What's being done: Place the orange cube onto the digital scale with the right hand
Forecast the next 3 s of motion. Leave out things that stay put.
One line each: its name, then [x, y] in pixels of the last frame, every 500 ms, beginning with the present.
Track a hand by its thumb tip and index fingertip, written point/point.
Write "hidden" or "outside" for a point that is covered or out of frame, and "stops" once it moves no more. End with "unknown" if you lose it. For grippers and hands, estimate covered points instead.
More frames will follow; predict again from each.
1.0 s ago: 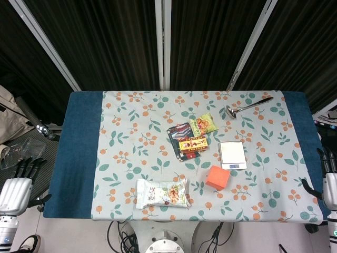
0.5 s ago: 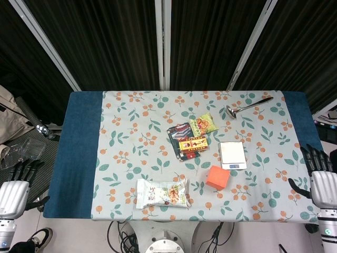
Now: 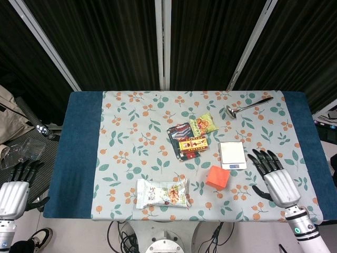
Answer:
orange cube: [217, 178] [217, 178] [217, 177] [222, 169] [240, 152] [235, 149] [234, 152]
left hand: [49, 198]/[44, 163] [45, 200]/[39, 165] [43, 201]/[37, 166] [44, 201]/[38, 166] [47, 201]/[42, 166] stops
right hand: [253, 187]/[249, 155] [235, 192]/[219, 164] [223, 187]/[207, 163] [227, 179]/[217, 159] [245, 162]/[238, 140] [241, 158]/[233, 136] [241, 163]/[232, 133]

